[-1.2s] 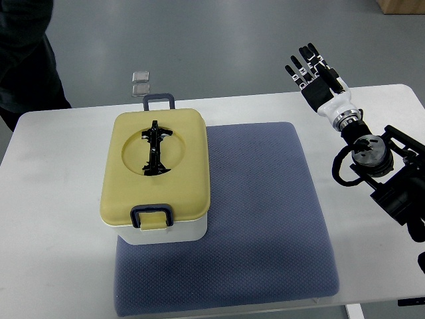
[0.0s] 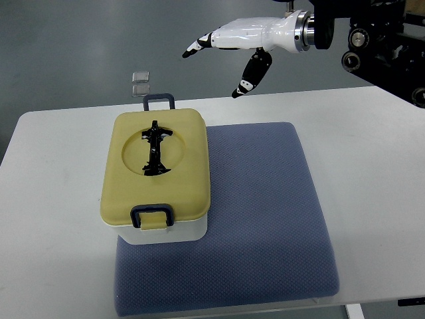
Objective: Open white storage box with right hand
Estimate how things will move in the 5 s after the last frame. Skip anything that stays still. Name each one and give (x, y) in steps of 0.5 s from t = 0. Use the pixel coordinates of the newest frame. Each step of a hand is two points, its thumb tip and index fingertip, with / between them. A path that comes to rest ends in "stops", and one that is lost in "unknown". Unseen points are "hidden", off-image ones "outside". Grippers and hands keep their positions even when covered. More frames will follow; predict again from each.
yellow box lid with black handle: (156, 166) (156, 166) (156, 166) (156, 166) (156, 161) (154, 138) (255, 104) (288, 140) (280, 174) (272, 190) (271, 197)
white and black robot hand: (234, 96)/(184, 56) (199, 118)/(140, 84) (180, 141)/(122, 109) (165, 147)/(110, 120) (161, 135)/(124, 126) (155, 106)/(133, 106) (260, 67)/(237, 66) (297, 111)/(277, 109) (286, 148)/(267, 146) (280, 159)/(257, 150) (292, 153)/(259, 130)

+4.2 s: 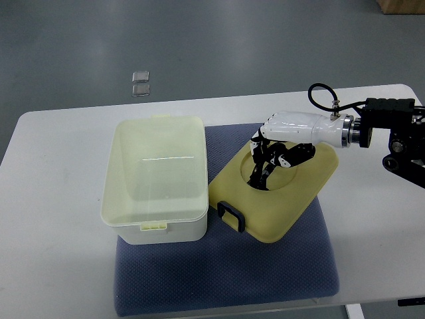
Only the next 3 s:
yellow box lid with black handle: (273, 186) (272, 193) (271, 201) (270, 206) stops
white and black robot hand: (274, 161)/(256, 160) (286, 156)/(258, 141) (297, 151)/(260, 121) (308, 140)/(266, 102) (316, 114)/(281, 80) (324, 88)/(296, 58) (328, 74)/(305, 47)

